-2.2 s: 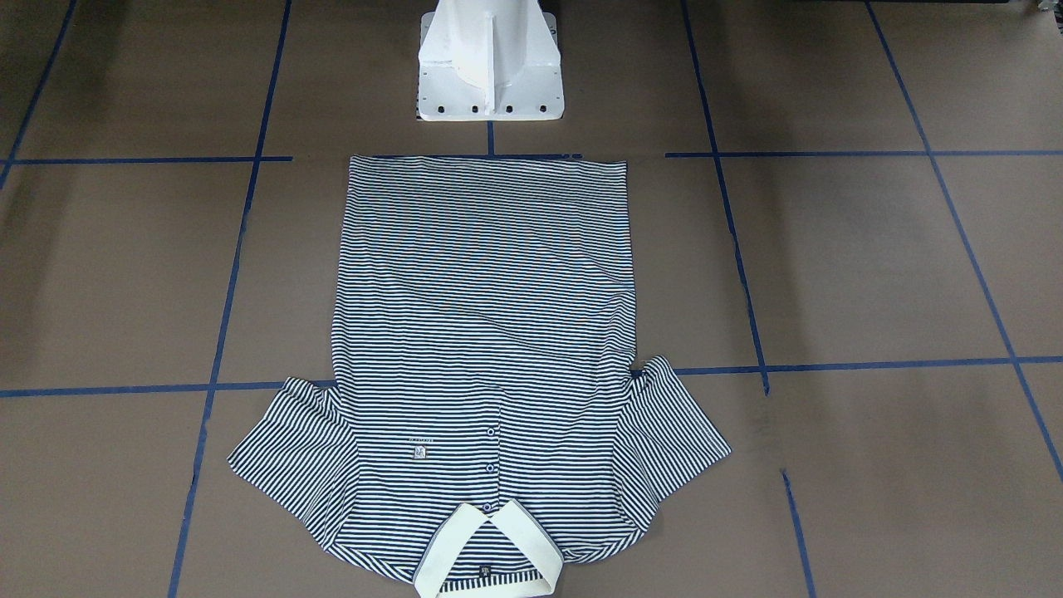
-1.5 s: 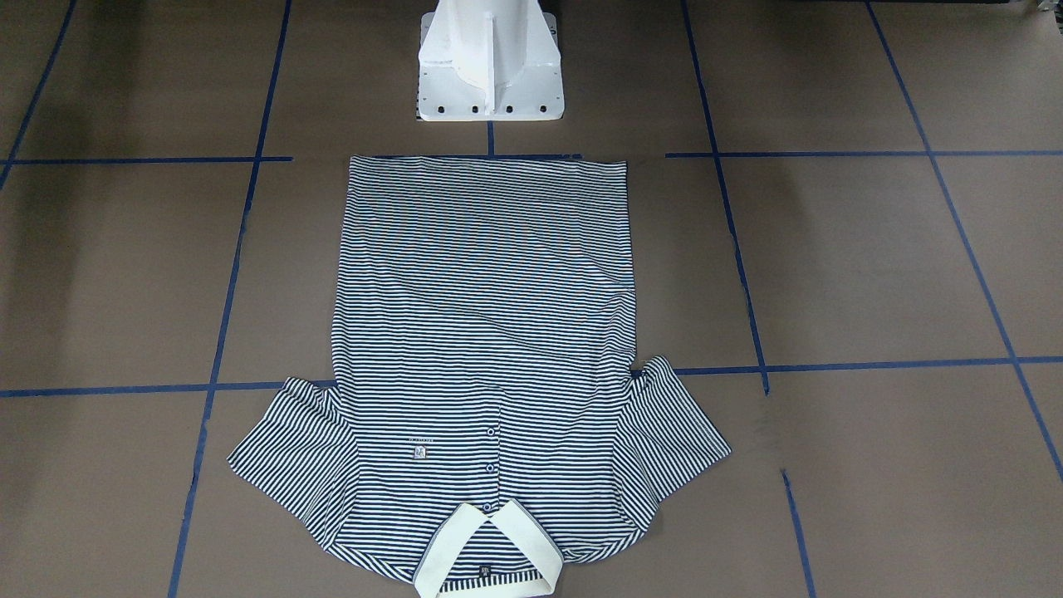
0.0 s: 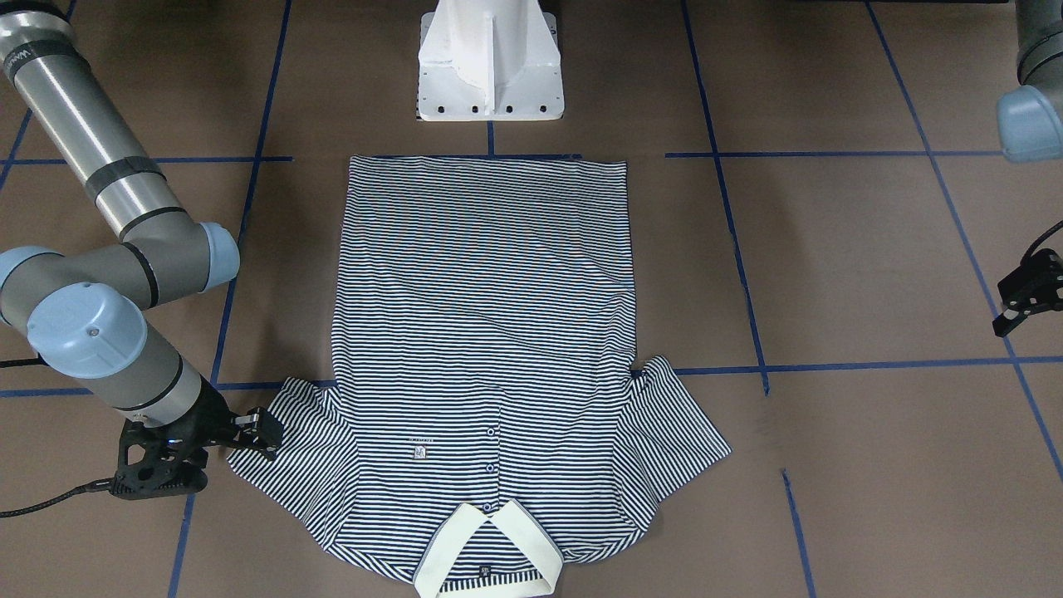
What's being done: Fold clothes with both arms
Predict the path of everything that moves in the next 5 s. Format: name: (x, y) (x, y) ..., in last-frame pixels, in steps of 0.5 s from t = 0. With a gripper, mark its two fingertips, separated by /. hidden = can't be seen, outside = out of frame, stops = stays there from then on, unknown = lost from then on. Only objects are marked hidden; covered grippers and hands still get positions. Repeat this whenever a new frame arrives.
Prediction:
robot's left gripper: outside/(1001, 333) outside/(1001, 332) outside/(1001, 332) outside/(1000, 332) outside/(1001, 330) outside/(1001, 331) outside/(985, 341) (886, 382)/(817, 376) (781, 415)/(720, 425) (760, 444)/(701, 458) (749, 452)/(692, 464)
robot's right gripper: (270, 457)/(206, 465) (271, 458)/(212, 465) (255, 465)/(243, 467) (279, 458)/(279, 459) (341, 434)/(340, 434) (413, 462)/(412, 462) (432, 466)/(411, 471) (440, 406)/(372, 412) (356, 340)/(285, 343) (346, 332)/(276, 339) (345, 332)/(276, 339)

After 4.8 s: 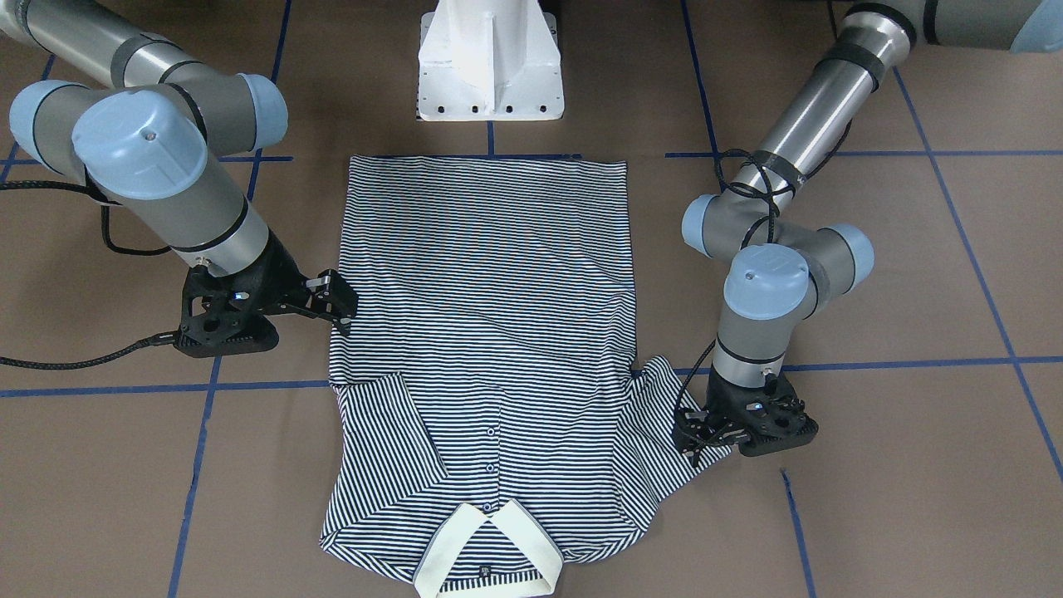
robot's left gripper: (752, 451)/(694, 464) (746, 454)/(692, 465) (733, 458)/(697, 464) (705, 456)/(704, 456) (663, 436)/(662, 436) (567, 459)/(566, 459) (547, 469)/(540, 471) (571, 432)/(511, 442) (649, 333)/(586, 330) (694, 260)/(632, 252) (698, 252)/(636, 245)
robot's right gripper: (345, 332)/(276, 339) (345, 331)/(275, 338) (343, 331)/(274, 338) (342, 333)/(272, 339) (340, 334)/(270, 340) (337, 335)/(268, 340) (335, 337)/(266, 342) (330, 333)/(261, 337) (340, 264)/(279, 263) (381, 179)/(328, 175) (392, 159)/(341, 154)

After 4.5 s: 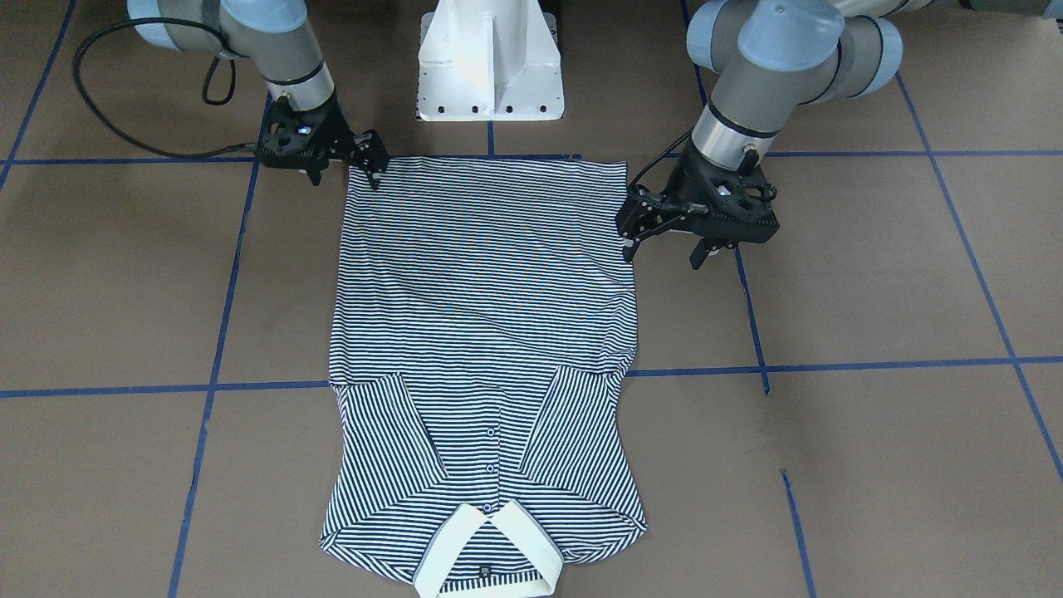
robot's left gripper: (693, 260)/(631, 253) (698, 252)/(636, 245) (696, 252)/(634, 244) (694, 251)/(633, 243) (693, 251)/(632, 244) (685, 247)/(625, 240) (633, 202)/(582, 210) (639, 175)/(595, 191) (639, 162)/(597, 180) (634, 163)/(600, 179) (617, 171)/(614, 173)
robot's right gripper: (379, 182)/(326, 178) (392, 159)/(342, 154) (385, 169)/(334, 163) (380, 178)/(331, 171) (369, 178)/(346, 174) (356, 175)/(355, 175) (362, 165)/(361, 165) stops

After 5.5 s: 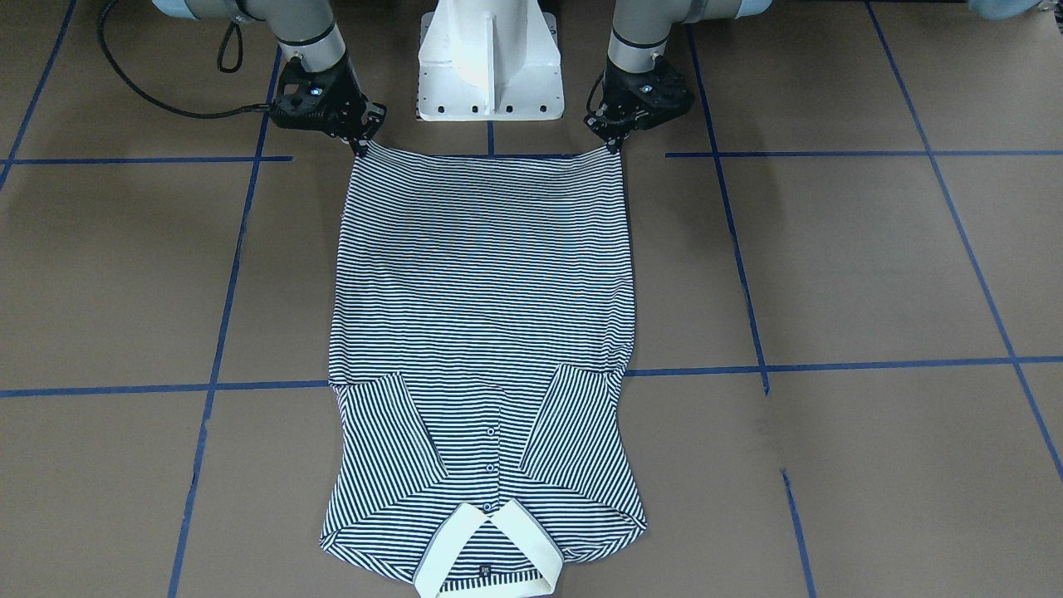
striped polo shirt with white collar: (485, 369) (487, 314) (490, 259) (492, 289) (495, 323) (495, 333) (495, 342) stops
robot's left gripper: (613, 151)/(612, 151) (617, 81)/(616, 82) (612, 49)/(611, 50) (624, 104)/(623, 105) (646, 194)/(645, 194) (656, 286)/(655, 286) (679, 350)/(678, 351) (670, 364)/(669, 364) (665, 364)/(652, 368) (702, 361)/(652, 375) (708, 348)/(652, 362)
robot's right gripper: (363, 157)/(363, 156) (359, 95)/(358, 95) (346, 63)/(345, 63) (343, 142)/(342, 142) (328, 250)/(328, 250) (327, 341)/(326, 341) (331, 413)/(330, 413) (335, 433)/(334, 433) (342, 432)/(334, 433) (358, 414)/(311, 420) (363, 360)/(302, 369)

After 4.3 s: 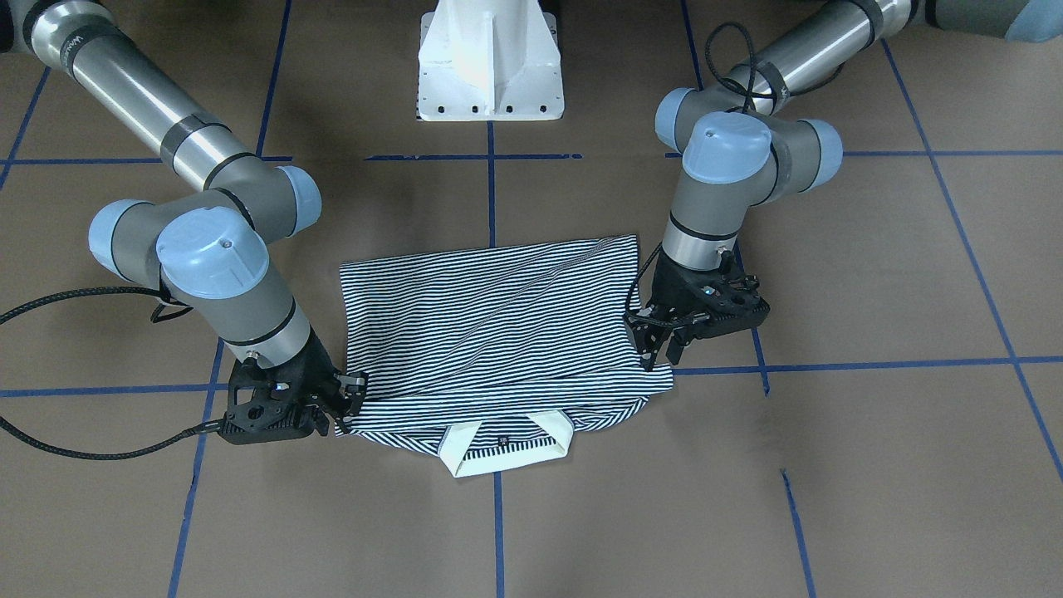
striped polo shirt with white collar: (495, 347) (495, 347) (495, 347) (495, 347) (492, 345) (486, 341) (480, 337) (434, 285) (401, 245) (394, 231) (392, 228)
robot's left gripper: (689, 362)/(649, 373) (708, 354)/(652, 368) (707, 334)/(649, 349) (705, 330)/(647, 344) (704, 329)/(646, 343) (703, 327)/(644, 340) (697, 324)/(638, 336) (695, 320)/(635, 332) (685, 312)/(625, 322) (627, 247)/(573, 259) (570, 177)/(528, 198)
robot's right gripper: (354, 425)/(317, 429) (360, 375)/(297, 385) (386, 316)/(330, 317) (390, 291)/(336, 284) (382, 288)/(330, 280) (369, 287)/(344, 283) (347, 275)/(346, 275) (319, 200)/(318, 200) (307, 119)/(305, 119) (342, 111)/(313, 109) (363, 138)/(313, 136)

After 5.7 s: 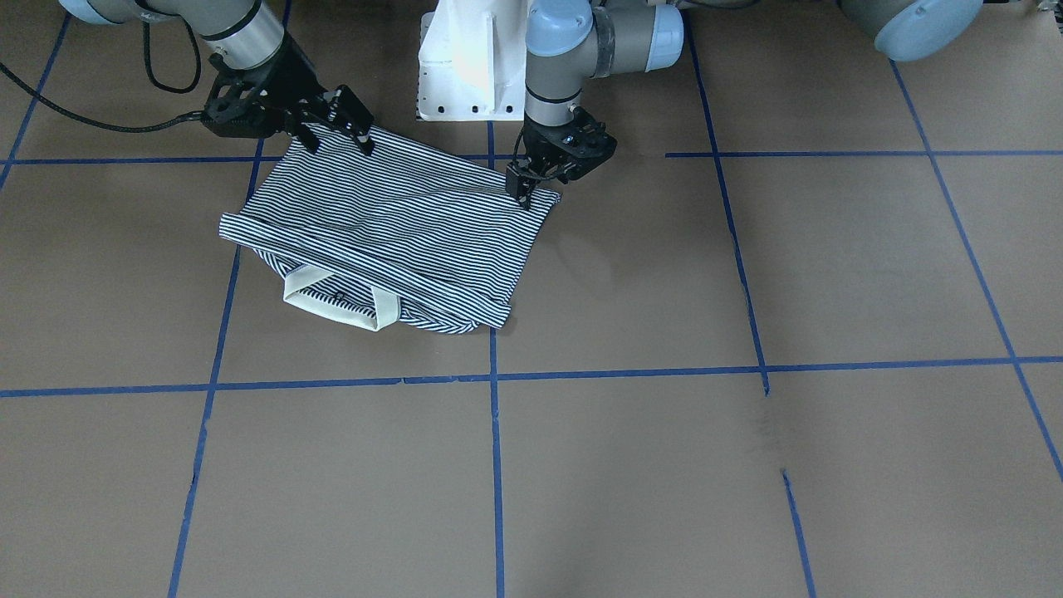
striped polo shirt with white collar: (392, 228) (393, 228) (394, 229) (434, 254) (475, 283) (491, 313) (507, 344) (512, 352) stops
robot's left gripper: (560, 185)/(524, 208) (554, 196)/(531, 211) (547, 213)/(547, 213) (578, 255)/(577, 256) (613, 353)/(612, 354) (599, 452)/(597, 453) (609, 489)/(597, 494) (645, 482)/(588, 503) (674, 401)/(614, 418) (680, 329)/(618, 341) (680, 319)/(619, 331)
robot's right gripper: (370, 153)/(320, 151) (370, 153)/(320, 151) (370, 153)/(320, 151) (370, 153)/(319, 151) (369, 154)/(318, 152) (365, 158)/(315, 156) (363, 161)/(313, 158) (366, 168)/(315, 165) (402, 192)/(346, 189) (456, 215)/(398, 215) (472, 227)/(417, 230)

